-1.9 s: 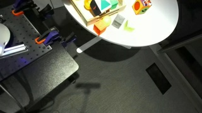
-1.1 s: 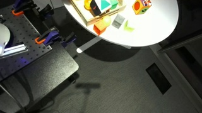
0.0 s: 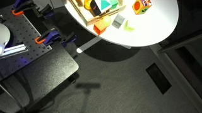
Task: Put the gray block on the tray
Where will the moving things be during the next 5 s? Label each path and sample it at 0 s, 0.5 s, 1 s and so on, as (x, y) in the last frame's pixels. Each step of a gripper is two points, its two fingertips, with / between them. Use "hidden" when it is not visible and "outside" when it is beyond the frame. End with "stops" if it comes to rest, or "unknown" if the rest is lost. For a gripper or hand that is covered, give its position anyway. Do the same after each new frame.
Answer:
black robot gripper: outside outside outside outside outside outside outside outside (125, 8)/(116, 0) (124, 15)/(114, 5) (124, 20)/(113, 9)

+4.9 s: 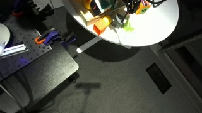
gray block: (118, 21) (118, 21) (118, 21) (118, 21) (119, 21) (119, 20) (123, 7) hidden hidden hidden hidden
black robot gripper: (124, 19)/(113, 8) (123, 22)/(113, 11) (123, 24)/(113, 14) (123, 24)/(114, 15) (124, 24)/(115, 16) (124, 23)/(116, 17) outside outside outside outside outside

